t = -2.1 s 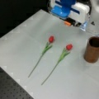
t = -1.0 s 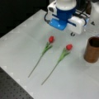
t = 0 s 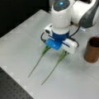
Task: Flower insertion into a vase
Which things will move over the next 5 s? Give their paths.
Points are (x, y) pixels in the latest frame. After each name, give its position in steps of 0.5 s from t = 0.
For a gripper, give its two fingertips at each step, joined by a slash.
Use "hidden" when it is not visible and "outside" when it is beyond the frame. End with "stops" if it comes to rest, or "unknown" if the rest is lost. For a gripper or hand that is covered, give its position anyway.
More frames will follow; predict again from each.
red tulip with green stem: (58, 62) (58, 62) (58, 62) (58, 62) (58, 62) (58, 62) (58, 62) (58, 61) (59, 52) (61, 44) (62, 36)
gripper: (55, 47)/(66, 53) (54, 51)/(65, 57) (53, 56)/(63, 62) (52, 59)/(62, 65) (52, 60)/(61, 66) (55, 64)/(58, 66) (56, 65)/(56, 65) (56, 63)/(57, 63) (57, 54)/(58, 54) (58, 47)/(59, 47) (60, 38)/(61, 38)

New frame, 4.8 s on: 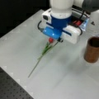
red tulip with green stem: (62, 38) (63, 32) (66, 29) (74, 26) (84, 25) (93, 26) (93, 30) (94, 33) (95, 34) stops
gripper: (59, 41)/(60, 41) (61, 35)/(62, 35) (63, 31)/(63, 31) (71, 29)/(72, 30) (84, 25)/(84, 25) (94, 24)/(95, 24) outside outside outside outside outside

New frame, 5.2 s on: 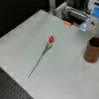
red tulip with green stem: (95, 34) (96, 36) (96, 36) (96, 36) (96, 38) (97, 39) (97, 40) (97, 41) hidden hidden hidden

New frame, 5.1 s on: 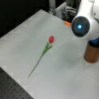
gripper: (97, 30)/outside (92, 33)/outside (90, 33)/outside (86, 31)/outside (70, 31)/(83, 38) (47, 33)/(59, 38) (40, 37)/(50, 44) (35, 41)/(45, 47) (34, 47)/(44, 53) (35, 53)/(45, 58) (35, 55)/(45, 61)

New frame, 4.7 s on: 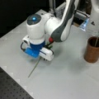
red tulip with green stem: (43, 55) (43, 55) (43, 55) (43, 55) (42, 55) (43, 48) (46, 43) (50, 38) (57, 32) (64, 28) (71, 25)
gripper: (35, 54)/(45, 60) (36, 56)/(45, 61) (36, 57)/(45, 62) (39, 59)/(42, 61) (40, 59)/(41, 59) (40, 51)/(40, 52) (43, 46)/(43, 46) (47, 42)/(48, 42) (53, 37)/(54, 37) (62, 30)/(63, 30) (66, 30)/(66, 30)

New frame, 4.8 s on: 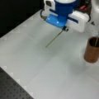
red tulip with green stem: (97, 39) (97, 39) (97, 41) (97, 43) (97, 44) (97, 45) stops
red tulip with green stem: (67, 26) (77, 24) (86, 24) (92, 24) (94, 28) (97, 32) (97, 29) (97, 26) (97, 27) (97, 32) (97, 36)
gripper: (65, 30)/(65, 30) (73, 28)/(73, 28) (88, 23)/(88, 23) (95, 21)/(96, 21) outside outside outside outside outside outside outside

